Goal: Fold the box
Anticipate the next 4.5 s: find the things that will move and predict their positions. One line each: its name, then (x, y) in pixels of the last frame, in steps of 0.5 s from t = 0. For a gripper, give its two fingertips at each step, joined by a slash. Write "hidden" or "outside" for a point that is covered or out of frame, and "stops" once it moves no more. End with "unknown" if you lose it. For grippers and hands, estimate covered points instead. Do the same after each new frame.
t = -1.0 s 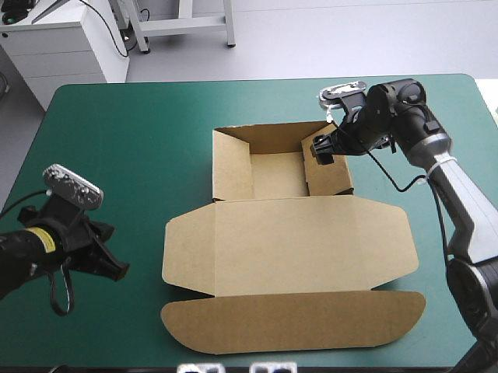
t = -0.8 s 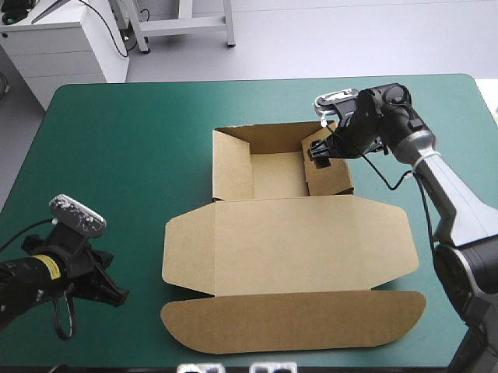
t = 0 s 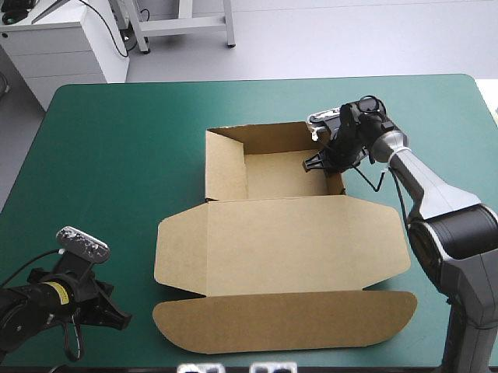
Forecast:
brown cardboard box: (282, 243) (328, 222) (375, 201) (421, 180) (428, 184) stops
left gripper: (128, 320)/(112, 288) (128, 319)/(111, 288) (127, 319)/(110, 287) (126, 318)/(109, 287) (126, 318)/(109, 287) (128, 317)/(112, 286) (134, 311)/(119, 279) (140, 306)/(128, 269) (142, 334)/(136, 290) (142, 348)/(138, 304)
right gripper: (304, 166)/(328, 173) (360, 151)/(383, 162) (416, 137)/(439, 152) (472, 123)/(494, 141) (474, 117)/(489, 136) (442, 108)/(462, 124) (390, 145)/(409, 141) (391, 255)/(407, 216) (392, 328)/(409, 278) (389, 346)/(405, 298)

